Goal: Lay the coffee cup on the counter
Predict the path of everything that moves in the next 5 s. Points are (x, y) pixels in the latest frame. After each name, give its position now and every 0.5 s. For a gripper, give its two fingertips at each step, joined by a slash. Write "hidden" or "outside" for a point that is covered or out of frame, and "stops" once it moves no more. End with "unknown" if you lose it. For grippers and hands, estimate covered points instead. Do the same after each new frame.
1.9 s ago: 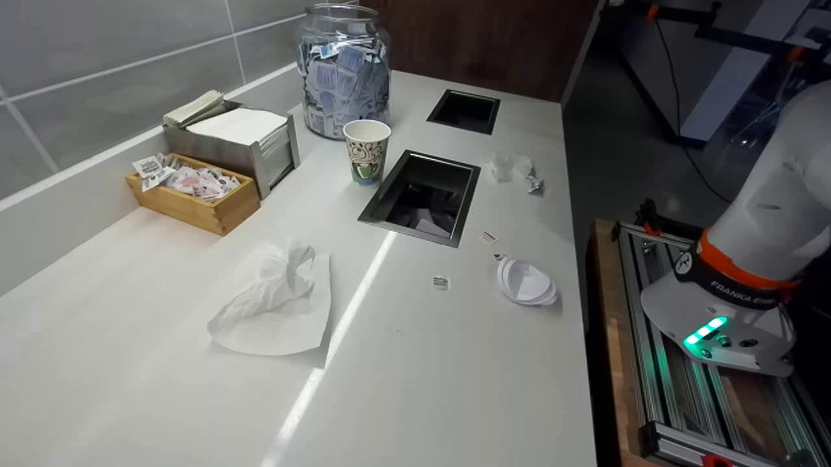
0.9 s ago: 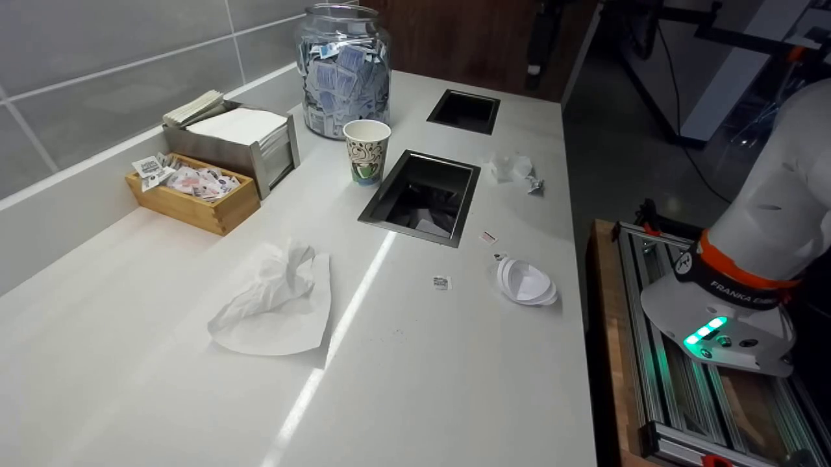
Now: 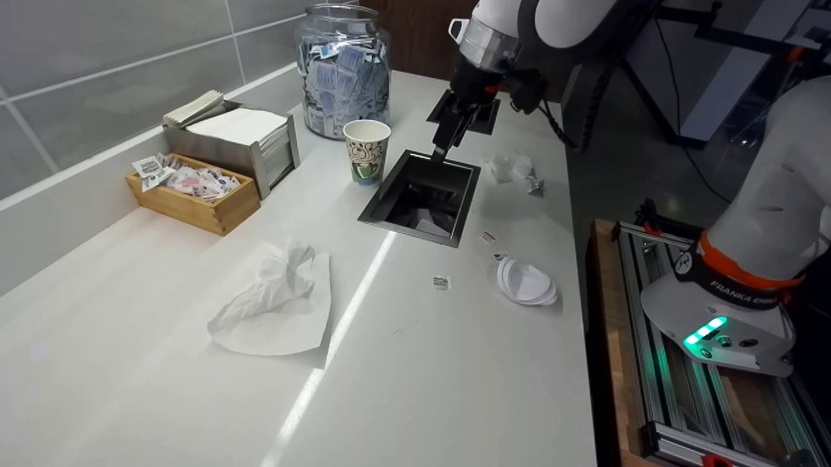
gripper: (452, 145)/(437, 163) (441, 146)/(425, 165) (417, 155)/(401, 177) (406, 159)/(390, 182) (392, 156)/(375, 179) (381, 158)/(363, 181) (371, 159)/(355, 183) (364, 162)/(351, 183) (361, 164)/(350, 181) (361, 164)/(350, 181) (366, 156)/(351, 182)

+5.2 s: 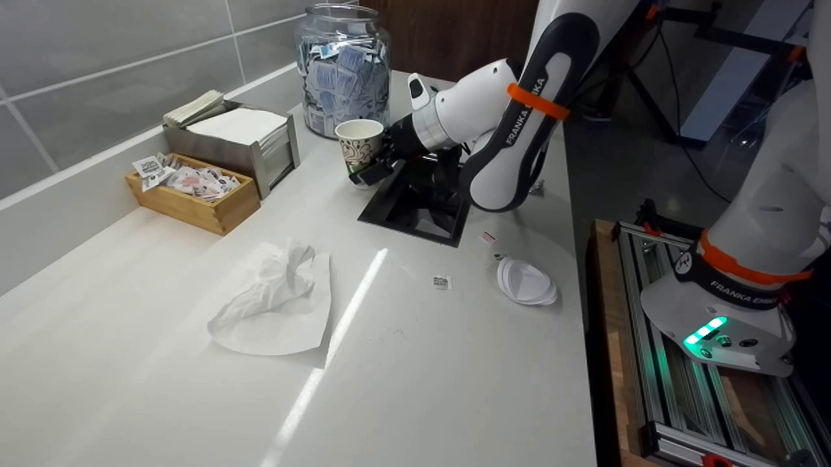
gripper: (366, 154)/(352, 180) (363, 155)/(351, 182) (357, 156)/(350, 174) (356, 158)/(352, 170) (356, 158)/(353, 166) (358, 154)/(353, 166) (366, 140)/(353, 166) (361, 141)/(351, 163) (353, 148)/(350, 156) (351, 151)/(350, 153) (348, 145)/(347, 148)

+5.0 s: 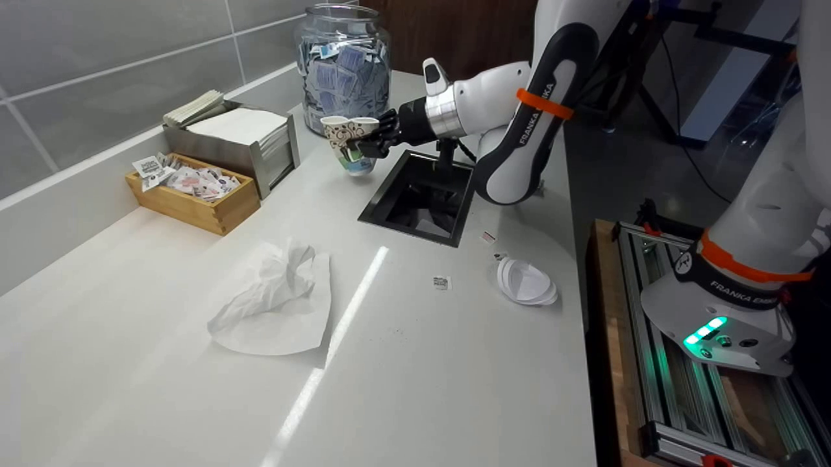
patterned paper coffee cup: (352, 144) (353, 148) (354, 151) (357, 151) (359, 149) (357, 148) (353, 147) (349, 145) (348, 142) (353, 145) (369, 139)
gripper: (348, 145)/(347, 148) (345, 140)/(344, 142) (351, 133)/(343, 148) (362, 130)/(347, 151) (361, 138)/(349, 153) (353, 144)/(350, 149) (351, 145)/(350, 146) (345, 142)/(344, 143) (343, 140)/(343, 141) (348, 143)/(347, 144) (366, 139)/(365, 140)

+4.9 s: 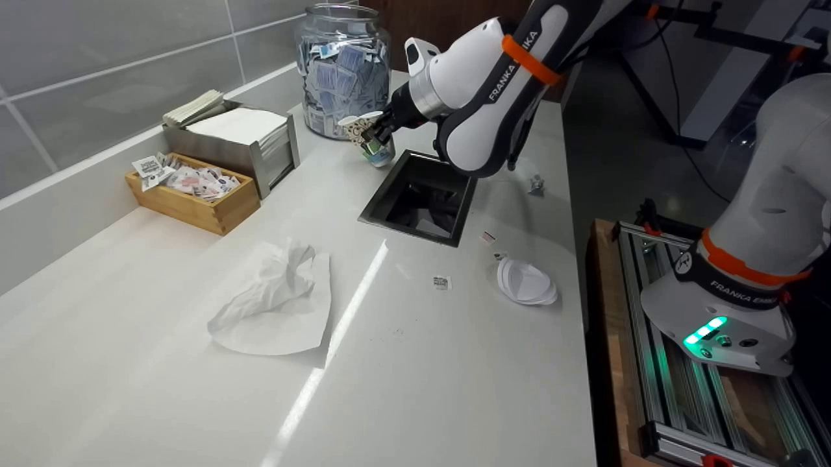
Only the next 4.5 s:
patterned paper coffee cup: (369, 137) (368, 143) (357, 149) (352, 163) (348, 173) stops
gripper: (363, 136)/(363, 138) (362, 143)/(362, 145) (359, 144)/(355, 159) (362, 141)/(353, 175) (356, 142)/(344, 175) (350, 118)/(332, 145) (383, 106)/(359, 124) (398, 114)/(373, 126) (413, 106)/(388, 116) (414, 84)/(387, 94)

